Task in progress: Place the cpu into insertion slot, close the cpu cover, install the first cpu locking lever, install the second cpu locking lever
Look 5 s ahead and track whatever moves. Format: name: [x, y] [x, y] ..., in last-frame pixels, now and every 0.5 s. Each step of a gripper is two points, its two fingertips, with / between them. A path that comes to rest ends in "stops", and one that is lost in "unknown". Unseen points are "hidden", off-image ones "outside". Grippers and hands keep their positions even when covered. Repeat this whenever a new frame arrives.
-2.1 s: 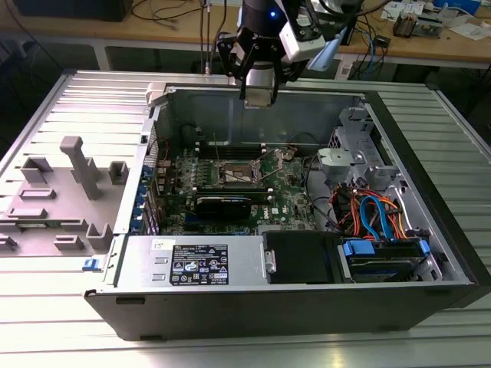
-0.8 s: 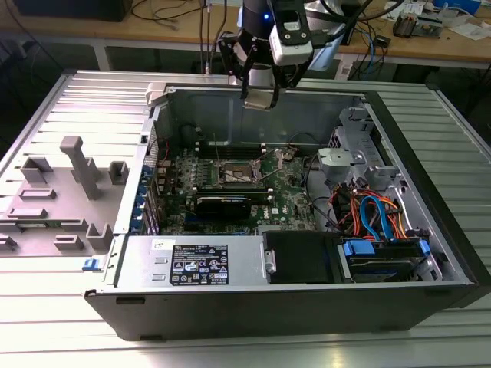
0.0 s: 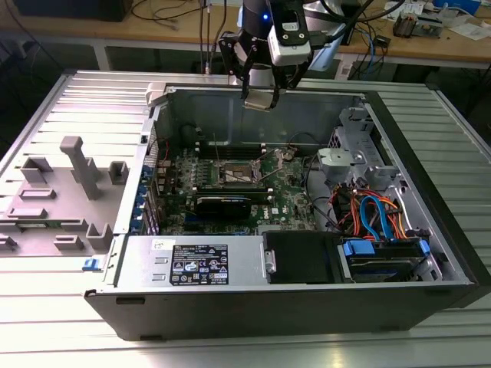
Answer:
silver CPU chip: [259, 100] [259, 100] [259, 100] [259, 100] [259, 101] [259, 103] [259, 106] [259, 108] stops
gripper: [272, 103]/[247, 98] [272, 103]/[247, 98] [272, 103]/[247, 97] [273, 104]/[248, 97] [273, 105]/[249, 97] [273, 107]/[249, 99] [273, 111]/[250, 102] [272, 115]/[251, 105] stops

